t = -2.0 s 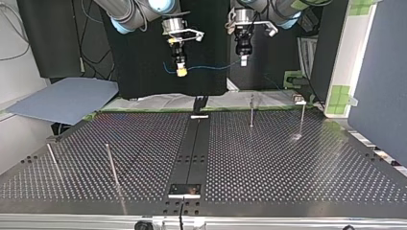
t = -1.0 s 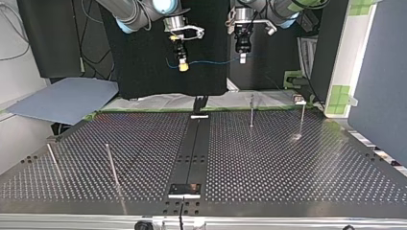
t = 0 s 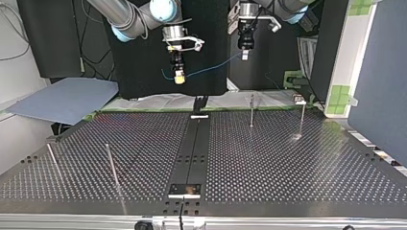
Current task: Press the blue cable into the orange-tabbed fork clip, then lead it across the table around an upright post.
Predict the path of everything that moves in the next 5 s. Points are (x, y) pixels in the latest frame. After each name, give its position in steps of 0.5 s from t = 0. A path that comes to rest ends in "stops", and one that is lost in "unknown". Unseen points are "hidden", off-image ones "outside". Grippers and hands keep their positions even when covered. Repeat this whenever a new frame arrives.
blue cable: (220, 66) (225, 76) (233, 76) (237, 76) (238, 80) (237, 84) (236, 89) (235, 93) stops
robot's left gripper: (245, 58) (251, 63) (258, 71) (264, 76) (262, 77) (262, 84) (263, 93) (265, 101) (268, 103) (269, 99) (269, 98)
robot's right gripper: (181, 79) (185, 88) (197, 84) (201, 80) (203, 82) (203, 91) (199, 95) (196, 96) (196, 96) (197, 95) (199, 93)

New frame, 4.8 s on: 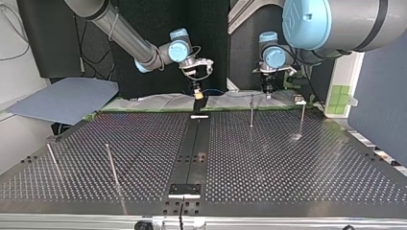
blue cable: (237, 96) (235, 96) (233, 98) (232, 100) (231, 101) (231, 102) stops
robot's left gripper: (269, 98) (268, 100) (268, 105) (266, 109) (267, 112) (269, 109) (269, 99) (262, 96) (258, 86) stops
robot's right gripper: (199, 94) (196, 92) (192, 97) (188, 99) (186, 105) stops

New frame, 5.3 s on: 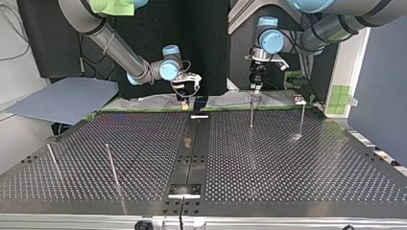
blue cable: (234, 104) (234, 104) (234, 104) (234, 104) (233, 104) (232, 104) (231, 105) (231, 107) stops
robot's left gripper: (255, 91) (256, 89) (256, 89) (256, 88) (248, 92) (236, 97) (237, 102) (236, 105) (235, 113) stops

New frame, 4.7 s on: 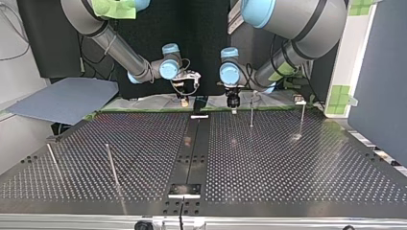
blue cable: (230, 110) (230, 109) (231, 109) (231, 108) (231, 108) (229, 107) (227, 107) (226, 109) (224, 113) (215, 128) (206, 143)
robot's left gripper: (235, 112) (235, 111) (238, 109) (236, 110) (237, 109) (234, 107) (226, 109) (222, 110) (222, 118) (225, 133) (223, 150)
robot's right gripper: (186, 102) (186, 102) (186, 101) (186, 101) (186, 101) (185, 99) (183, 105) (184, 112) (182, 121) (174, 135) (160, 151)

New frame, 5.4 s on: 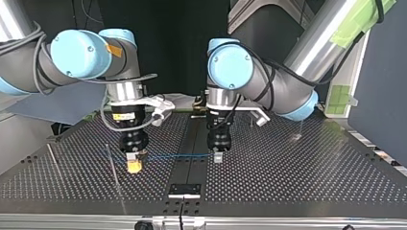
blue cable: (198, 156) (178, 162) (163, 164) (152, 165) (144, 166) (137, 170) (133, 175) (137, 169) (143, 161) (149, 158) (153, 159)
robot's left gripper: (218, 161) (203, 168) (176, 168) (159, 173) (144, 169) (135, 175) (128, 187) (139, 170) (144, 162) (147, 159) (151, 160)
robot's right gripper: (136, 163) (85, 172) (68, 170) (66, 166) (58, 166) (53, 165) (50, 163) (46, 164) (51, 160) (61, 150) (80, 134)

